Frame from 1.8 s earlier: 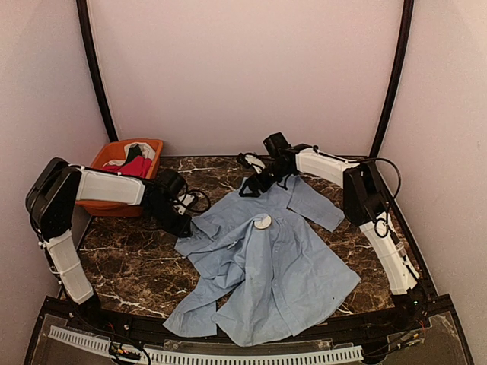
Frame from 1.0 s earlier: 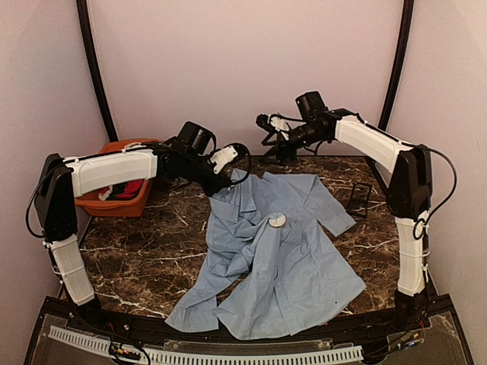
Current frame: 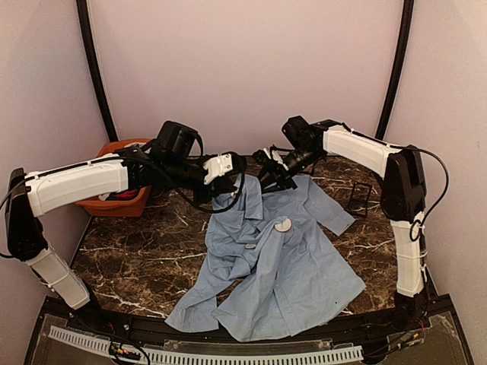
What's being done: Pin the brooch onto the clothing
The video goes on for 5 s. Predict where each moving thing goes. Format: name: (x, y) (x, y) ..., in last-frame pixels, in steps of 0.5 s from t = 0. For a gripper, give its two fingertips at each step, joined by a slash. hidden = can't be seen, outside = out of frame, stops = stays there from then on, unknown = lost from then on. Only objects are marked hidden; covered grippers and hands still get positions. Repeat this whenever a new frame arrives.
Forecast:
light blue shirt: (274, 259) (274, 256) (274, 245) (275, 244) (264, 217) (253, 199) (251, 196) (248, 190) (237, 203) (250, 233) (254, 244)
round yellow brooch with white back: (282, 224) (287, 226) (307, 239) (310, 240) (286, 220) (262, 232) (259, 240) (251, 228) (217, 246) (230, 225) (230, 215)
round grey-blue brooch: (250, 246) (253, 242) (263, 224) (267, 220) (246, 188) (225, 187) (224, 193) (216, 177) (187, 185) (215, 195) (222, 198)
robot's left gripper: (235, 188)/(235, 189) (226, 179)/(230, 197) (209, 188)/(224, 207) (237, 190)/(240, 194) (227, 159)/(228, 160) (219, 144)/(219, 146) (198, 133)/(199, 134) (185, 114)/(185, 116) (180, 102)/(181, 103) (209, 161)/(209, 161) (196, 168)/(200, 184)
robot's right gripper: (258, 193)/(255, 188) (259, 176)/(259, 176) (272, 147)/(272, 147) (273, 149)/(273, 149) (288, 127)/(288, 127) (298, 122)/(298, 122) (288, 108)/(288, 108) (297, 97)/(298, 96) (291, 87)/(291, 87) (285, 145)/(285, 145) (297, 157)/(306, 142)

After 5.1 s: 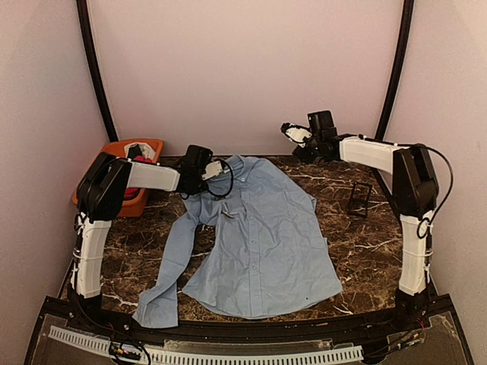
round yellow brooch with white back: (228, 214) (228, 214) (228, 214) (232, 216) (237, 220) stops
robot's left gripper: (191, 158)/(198, 181) (179, 138)/(195, 154) (191, 192)/(198, 203) (184, 188)/(189, 196) (171, 181)/(179, 192) (183, 163)/(196, 178) (170, 183)/(188, 198) (175, 184)/(193, 200) (199, 201)/(215, 216) (201, 208)/(216, 223) (198, 210)/(213, 225)
robot's right gripper: (297, 153)/(308, 137) (270, 209)/(272, 204) (287, 251)/(287, 251) (305, 251)/(305, 251) (319, 238)/(320, 235) (252, 203)/(253, 203) (232, 213)/(232, 213) (241, 216)/(241, 216) (235, 210)/(235, 210) (239, 223)/(239, 222) (237, 217)/(237, 217)

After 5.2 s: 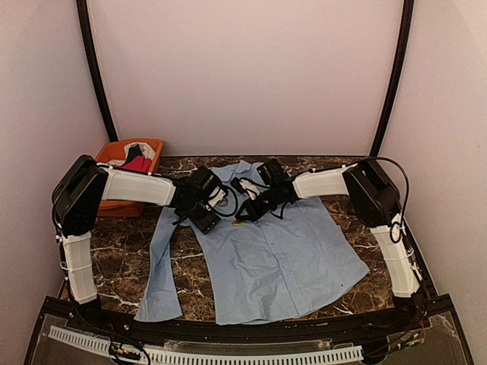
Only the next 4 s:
robot's left gripper: (197, 210)/(212, 226) (182, 174)/(207, 192) (150, 171)/(177, 185) (147, 187)/(173, 201) (135, 188)/(161, 202) (137, 190)/(163, 204) (136, 190)/(163, 204) (136, 190)/(163, 204) (134, 198)/(161, 213)
robot's right gripper: (238, 218)/(238, 218) (250, 185)/(260, 179) (311, 206)/(329, 184) (261, 219)/(278, 201) (226, 215)/(247, 202) (236, 224)/(258, 206) (239, 221)/(260, 204) (244, 223)/(266, 206) (292, 219)/(314, 198)

